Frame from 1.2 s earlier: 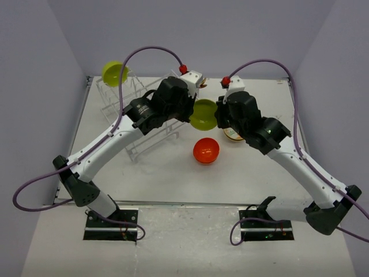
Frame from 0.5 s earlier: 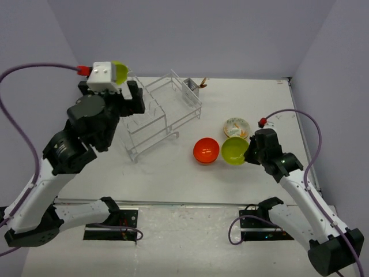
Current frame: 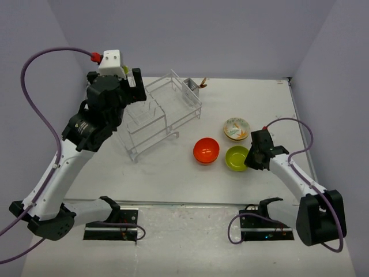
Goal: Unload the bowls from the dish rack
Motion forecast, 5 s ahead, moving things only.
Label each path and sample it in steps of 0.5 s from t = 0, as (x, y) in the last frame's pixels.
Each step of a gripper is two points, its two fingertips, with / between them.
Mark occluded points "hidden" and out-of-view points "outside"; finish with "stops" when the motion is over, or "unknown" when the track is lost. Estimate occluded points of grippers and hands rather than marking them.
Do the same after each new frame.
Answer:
lime green bowl: (115, 74) (115, 74) (115, 74) (115, 74) (117, 74) (125, 64) (175, 89) (234, 138) (237, 140) (239, 147) (240, 154)
robot's left gripper: (114, 84)/(141, 82) (104, 71)/(130, 68) (90, 64)/(114, 67) (102, 70)/(109, 72) (102, 71)/(102, 71) (107, 69)/(107, 69) (181, 74)/(181, 74) (224, 134)/(224, 134) (223, 135)/(223, 135) (196, 118)/(217, 127) (175, 127)/(197, 135)
robot's right gripper: (247, 164)/(248, 165) (243, 146)/(261, 155) (240, 144)/(257, 147) (237, 148)/(254, 149) (235, 147)/(250, 148) (234, 147)/(250, 147) (233, 129)/(251, 126) (240, 134)/(254, 134) (246, 140)/(247, 140) (253, 155)/(254, 155) (245, 157)/(256, 161)

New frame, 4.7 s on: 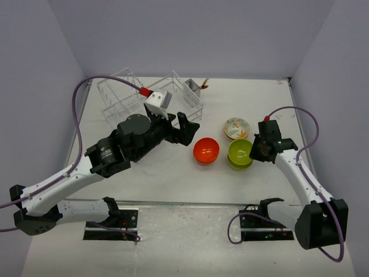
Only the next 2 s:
robot's left gripper: (178, 116)/(199, 125) (162, 125)/(185, 130) (86, 131)/(110, 123) (82, 145)/(106, 137) (87, 142)/(111, 135)
robot's right gripper: (252, 157)/(253, 157) (245, 148)/(264, 156) (284, 143)/(310, 149) (276, 153)/(301, 158) (271, 152)/(296, 156)

